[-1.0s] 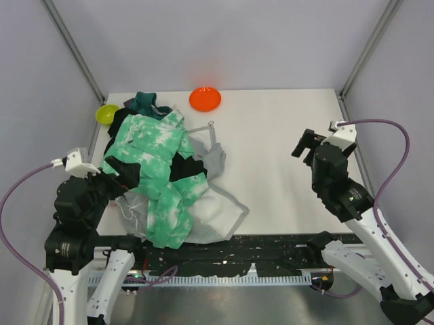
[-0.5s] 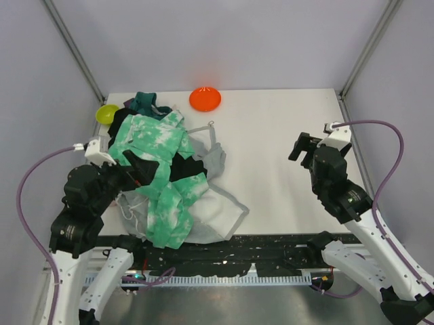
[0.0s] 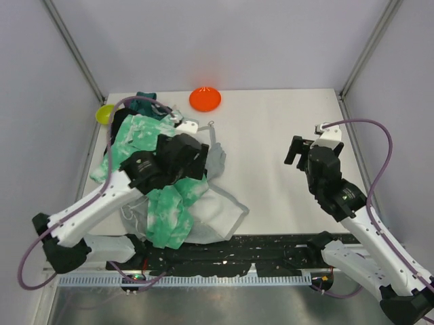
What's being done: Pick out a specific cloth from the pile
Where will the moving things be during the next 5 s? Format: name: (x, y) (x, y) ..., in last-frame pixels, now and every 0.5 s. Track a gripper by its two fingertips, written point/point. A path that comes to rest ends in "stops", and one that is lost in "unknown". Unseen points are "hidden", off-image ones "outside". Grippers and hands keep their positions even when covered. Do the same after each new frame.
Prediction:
navy blue cloth: hidden hidden hidden hidden hidden (182, 190) (182, 190) (182, 191) (215, 169) (283, 122) (310, 108)
green tie-dye cloth: (156, 173) (156, 173) (156, 174) (152, 174) (136, 176) (125, 176) (125, 176) (123, 176) (122, 175) stops
grey and white cloth: (195, 195) (195, 195) (196, 196) (194, 192) (181, 171) (157, 161) (158, 162) (159, 164) (163, 167) (169, 166) (170, 165)
black cloth: (155, 148) (155, 148) (152, 149) (148, 147) (135, 136) (123, 134) (124, 134) (124, 135) (126, 137) stops
pink patterned cloth: hidden hidden (106, 199) (107, 199) (118, 188) (143, 138) (143, 138) (145, 138) (153, 137) (159, 135) (159, 135)
left gripper: (201, 177)/(206, 148) (218, 178)/(224, 161) (208, 177)/(214, 173) (189, 169)/(194, 167) (143, 150)/(147, 148) (104, 148)/(108, 145) (104, 148)/(108, 145) (108, 151)/(112, 148) (113, 152)/(117, 150) (117, 154)/(121, 151) (117, 156)/(127, 155)
right gripper: (287, 163)/(300, 169) (285, 164)/(299, 169) (283, 165)/(297, 170) (285, 166)/(299, 171) (277, 166)/(291, 169) (243, 171)/(256, 168) (202, 189)/(197, 170) (201, 183)/(198, 174) (242, 147)/(241, 142) (313, 98)/(311, 91) (332, 91)/(333, 85)

